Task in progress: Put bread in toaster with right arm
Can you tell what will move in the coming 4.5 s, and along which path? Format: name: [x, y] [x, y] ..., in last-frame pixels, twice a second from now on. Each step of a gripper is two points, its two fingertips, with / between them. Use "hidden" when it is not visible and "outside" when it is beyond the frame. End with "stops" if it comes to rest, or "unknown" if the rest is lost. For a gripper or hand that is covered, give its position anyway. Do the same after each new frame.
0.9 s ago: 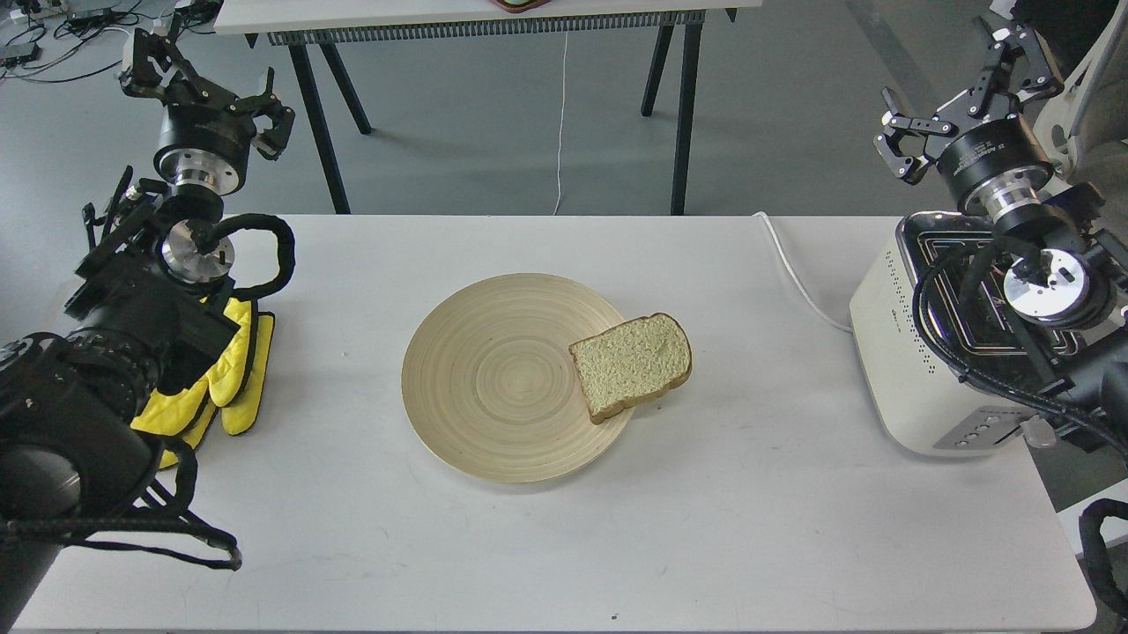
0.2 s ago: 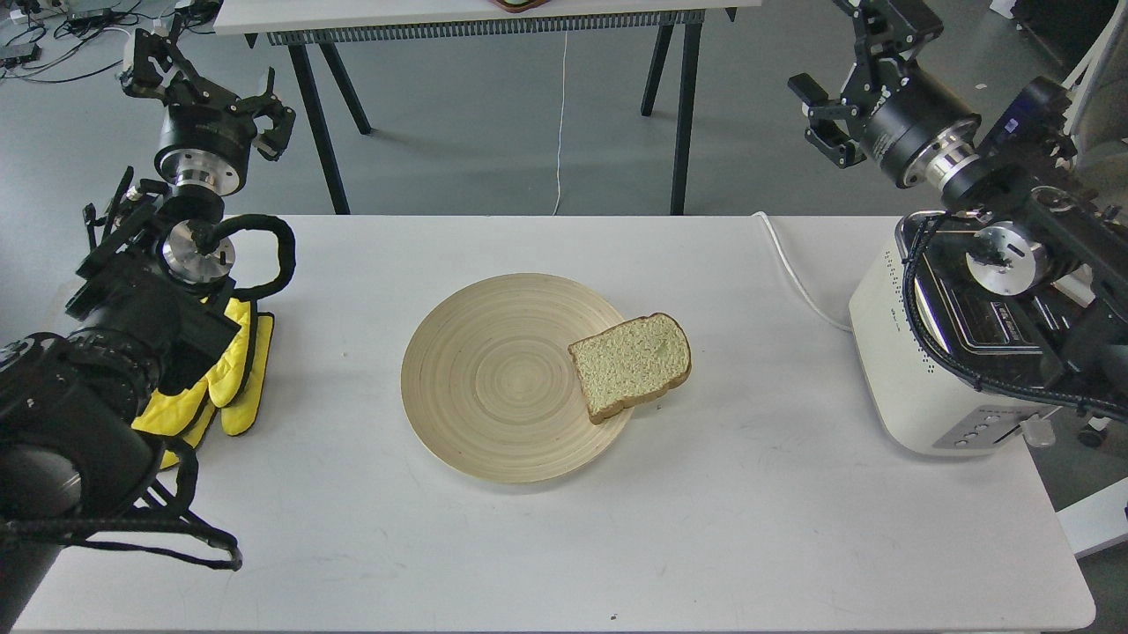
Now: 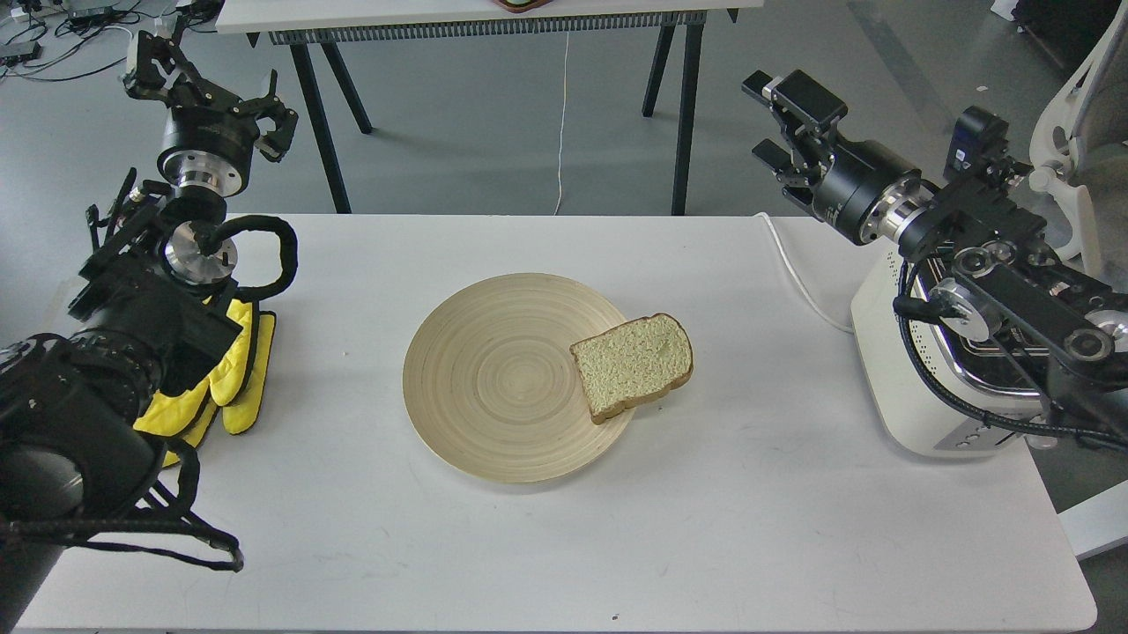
slice of bread: [631, 365] [631, 365] [631, 365] [625, 366] [657, 335] [776, 284] [880, 276] [985, 267] [982, 280] [966, 291]
robot's right gripper: [757, 79]/[764, 139] [703, 282]/[737, 303] [668, 329]/[694, 346] [656, 340]/[667, 348] [669, 329]/[670, 329] [924, 186]/[925, 186] [1063, 229]/[1065, 229] [1029, 238]/[1072, 240] [1007, 185]/[1073, 198] [929, 33]/[924, 105]

